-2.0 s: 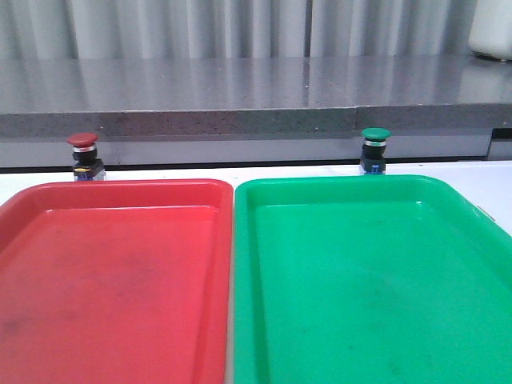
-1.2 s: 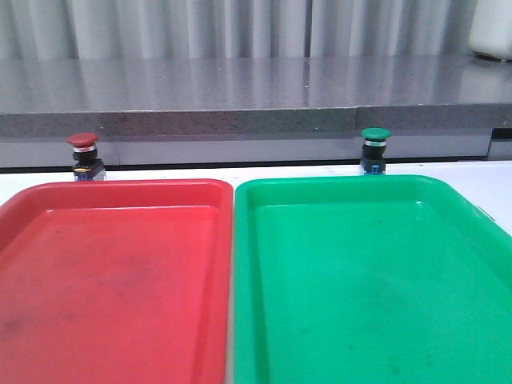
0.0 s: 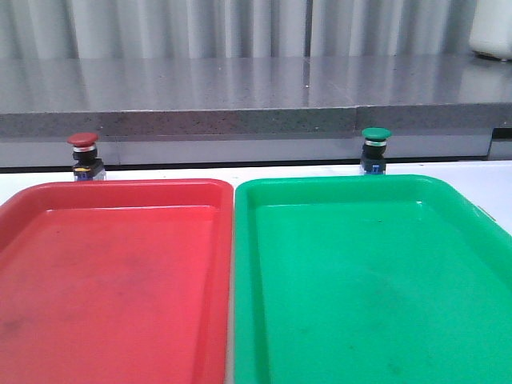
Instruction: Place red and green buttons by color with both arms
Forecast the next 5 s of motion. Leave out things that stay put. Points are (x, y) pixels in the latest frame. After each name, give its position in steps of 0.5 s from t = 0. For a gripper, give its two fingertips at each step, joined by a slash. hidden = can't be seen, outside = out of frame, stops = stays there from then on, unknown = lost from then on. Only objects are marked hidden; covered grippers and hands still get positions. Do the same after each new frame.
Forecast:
red push button: (86, 158) (86, 158) (86, 158) (86, 158) (86, 158) (87, 159) (83, 149) (72, 142) (77, 218) (78, 244) (78, 246)
robot's left gripper: outside outside outside outside (45, 113)/(96, 118) (72, 151)/(116, 157) (82, 148)/(104, 151) (67, 139)/(96, 143) (77, 216)/(106, 222) (76, 226)/(109, 233) (66, 197)/(116, 206)

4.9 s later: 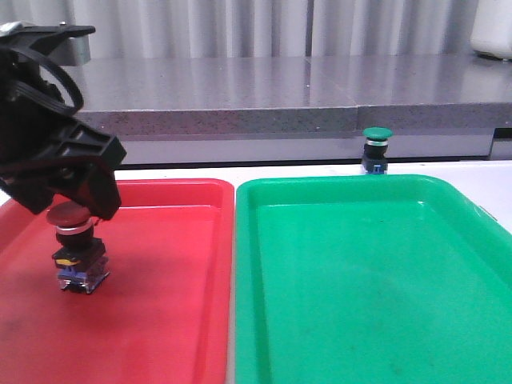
green push button: (374, 153) (374, 153) (374, 153) (374, 153) (374, 153) (374, 153) (379, 126) (389, 224) (376, 241) stops
robot's left gripper: (66, 217)/(117, 227) (27, 63)/(29, 63) outside outside stops
robot's right gripper: outside outside outside outside outside (357, 98)/(397, 104) (367, 77)/(392, 81) (361, 150)/(394, 150) (339, 174)/(382, 173) outside outside

